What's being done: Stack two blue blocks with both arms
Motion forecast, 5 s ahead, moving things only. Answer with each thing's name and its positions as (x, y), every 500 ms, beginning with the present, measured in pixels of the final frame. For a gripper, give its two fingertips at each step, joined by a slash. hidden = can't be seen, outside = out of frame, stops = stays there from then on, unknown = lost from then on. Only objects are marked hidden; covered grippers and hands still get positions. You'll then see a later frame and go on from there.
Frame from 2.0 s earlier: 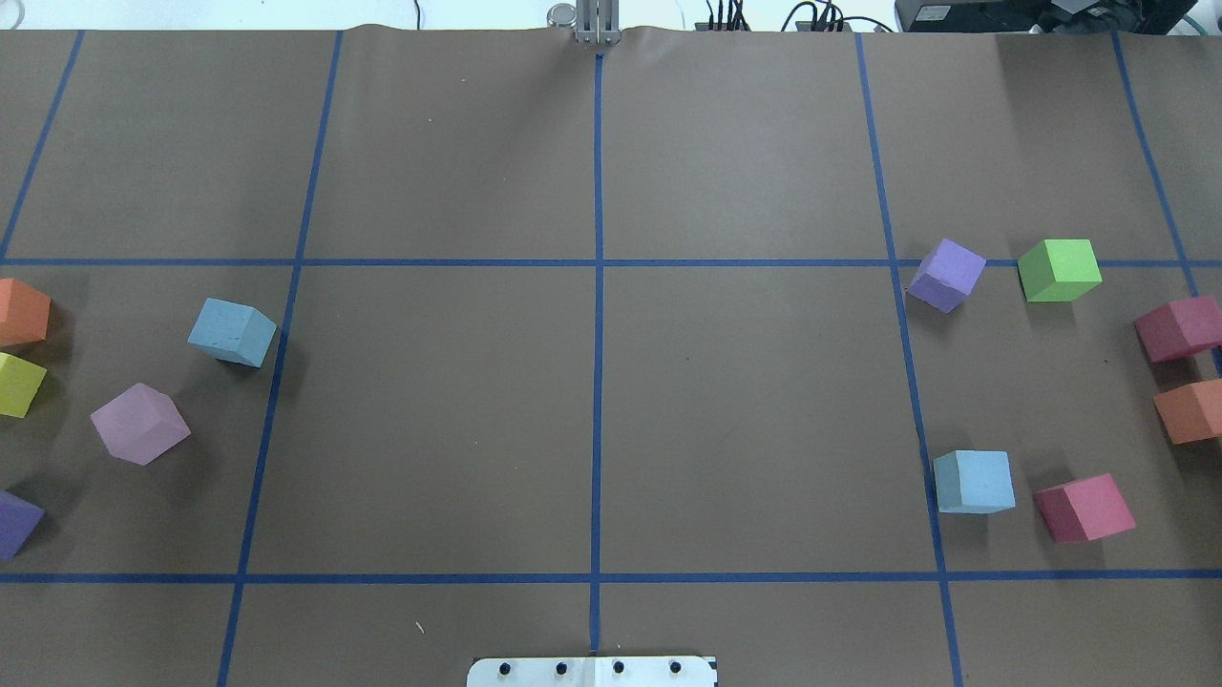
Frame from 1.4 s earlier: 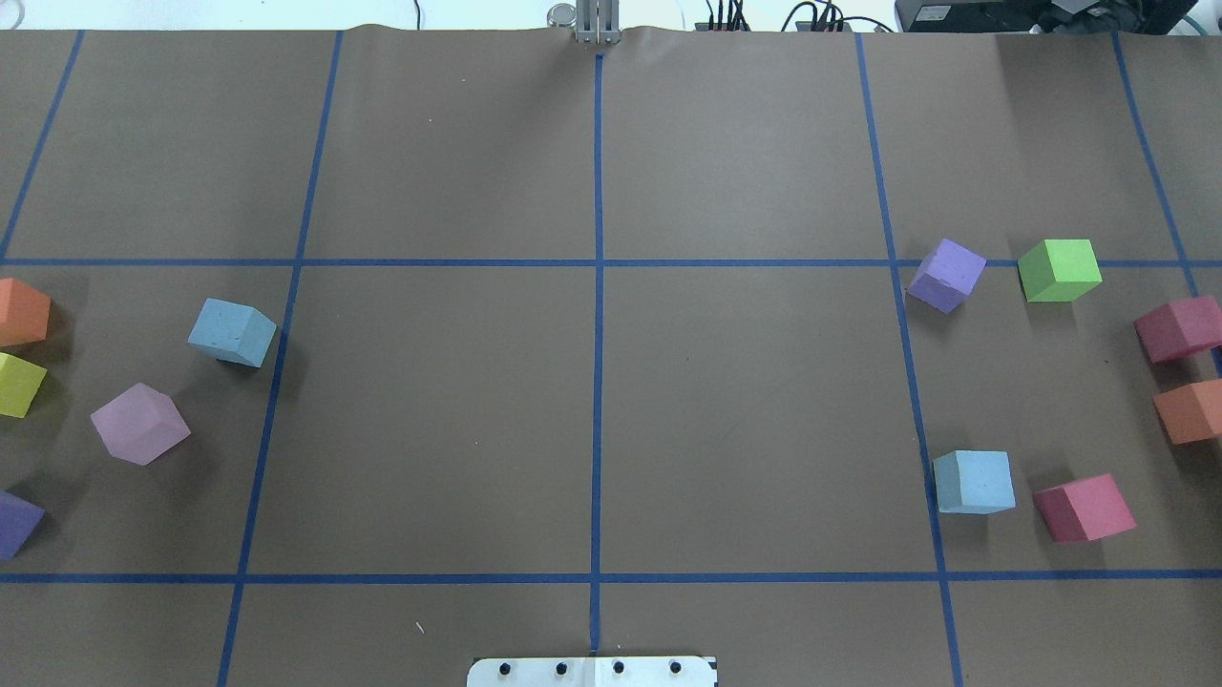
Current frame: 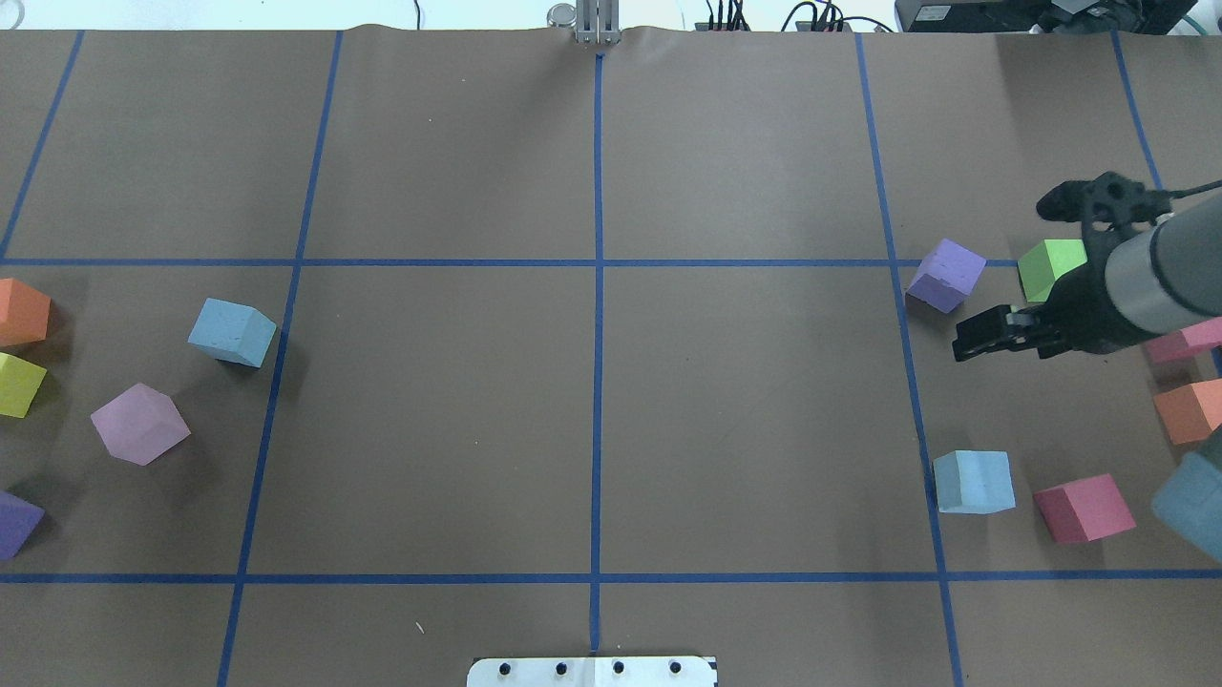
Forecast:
light blue block: (974, 481) (974, 481) (974, 481) (974, 481) (974, 481) (974, 481) (974, 481) (974, 481) (967, 481) (956, 476) (940, 461)
robot's right gripper: (959, 352)/(1036, 349) (930, 419)/(1009, 415) (947, 458)/(1026, 453) (945, 473)/(1023, 469) (949, 474)/(1027, 469) (948, 475)/(1025, 470) (939, 476)/(1013, 470) (932, 481)/(1003, 476) (928, 482)/(986, 479) (930, 482)/(976, 479) (909, 459)/(953, 458)

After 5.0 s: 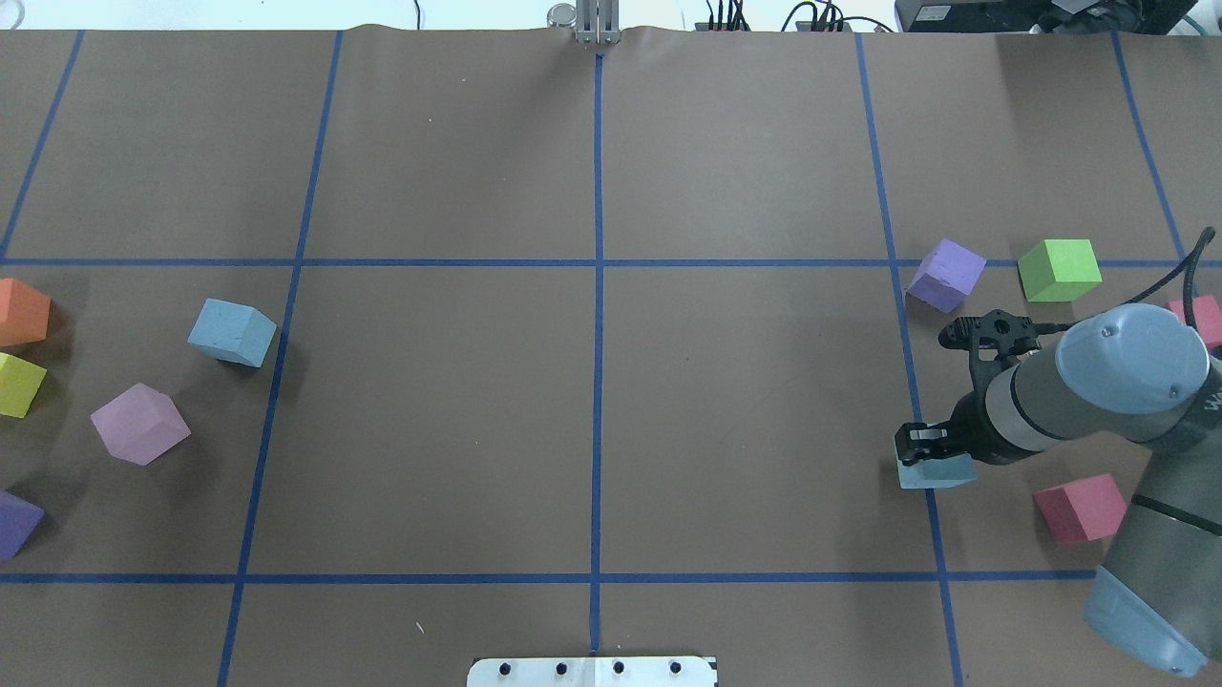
light blue block: (936, 456) (814, 382) (711, 322) (666, 321) (622, 319) (603, 321) stops
robot's right gripper: (903, 453)/(947, 453) (781, 375)/(826, 376) (688, 320)/(733, 319) (639, 318)/(682, 312) (598, 323)/(639, 315) (582, 322)/(623, 319) (580, 325)/(621, 326) (583, 327)/(624, 328) (574, 311)/(641, 313) (687, 191)/(757, 190) (1011, 82)/(1080, 79)

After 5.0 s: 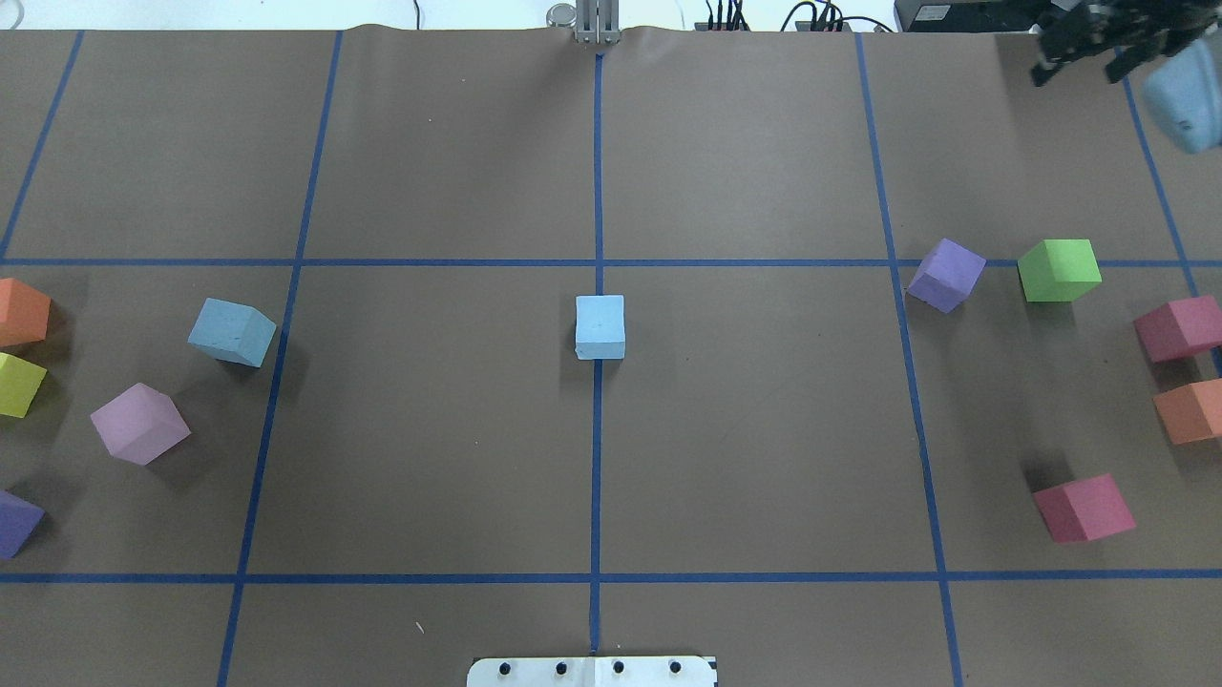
light blue block: (233, 332) (233, 332) (233, 332) (233, 332) (233, 332) (233, 332) (233, 332) (233, 332) (236, 332) (243, 329) (261, 321)
robot's left gripper: outside (30, 211)/(96, 217) (132, 240)/(197, 244) (193, 275)/(258, 279) (196, 292)/(261, 296) (187, 309)/(253, 313) (195, 320)/(260, 325) (202, 329)/(266, 335) (213, 333)/(266, 339) (225, 333)/(267, 337) (242, 326)/(283, 330)
robot's right gripper: (1043, 79)/(1113, 75) outside outside outside outside outside outside outside stops

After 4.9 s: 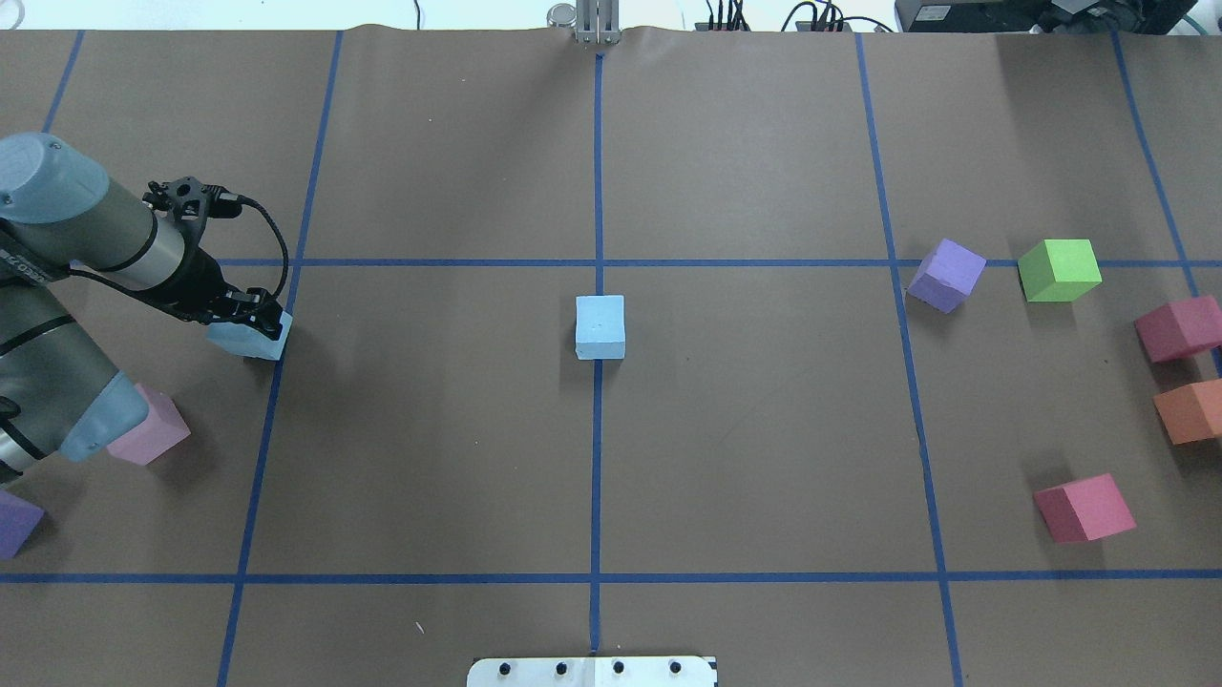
light blue block: (250, 326) (321, 298) (441, 288) (547, 288) (581, 287) (585, 292) (587, 298) (592, 303) (596, 309) stops
robot's left gripper: (237, 328)/(278, 332) (303, 289)/(349, 292) (417, 287)/(467, 285) (525, 291)/(575, 289) (563, 287)/(611, 287) (562, 289)/(608, 290) (568, 304)/(614, 305) (572, 313)/(618, 314) (573, 315)/(621, 316) (561, 311)/(633, 314) (517, 263)/(592, 266)

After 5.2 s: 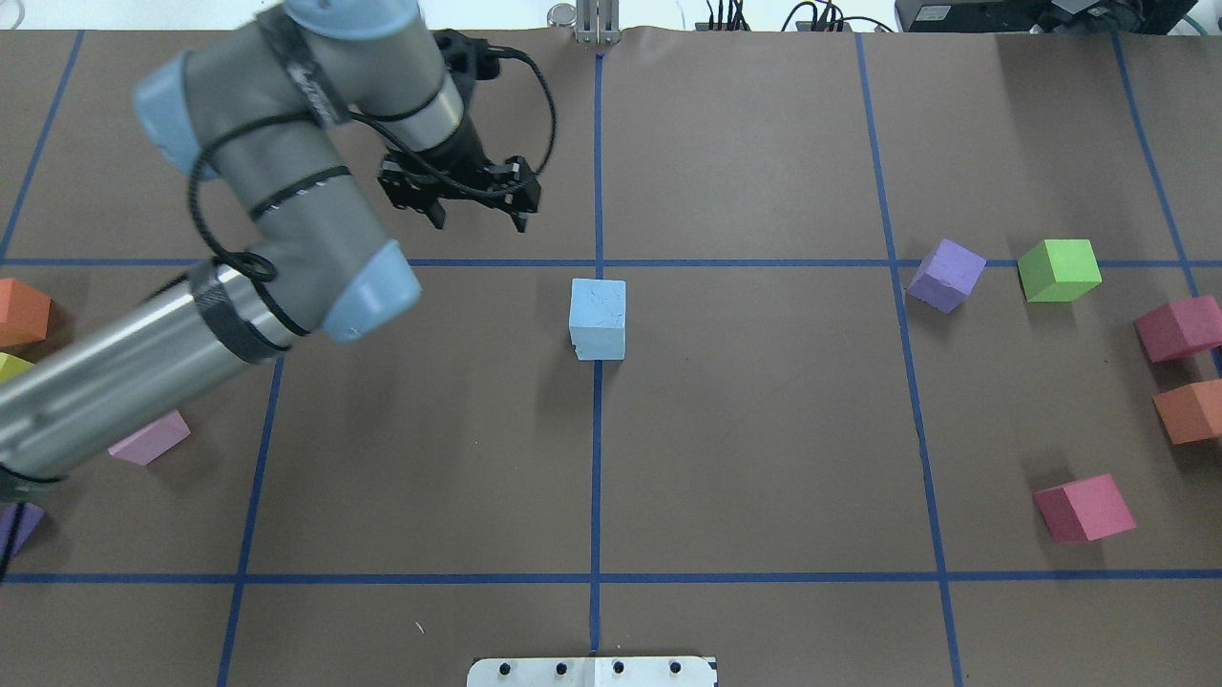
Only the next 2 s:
robot's left gripper: (447, 223)/(521, 227) (135, 129)/(203, 139) outside outside outside

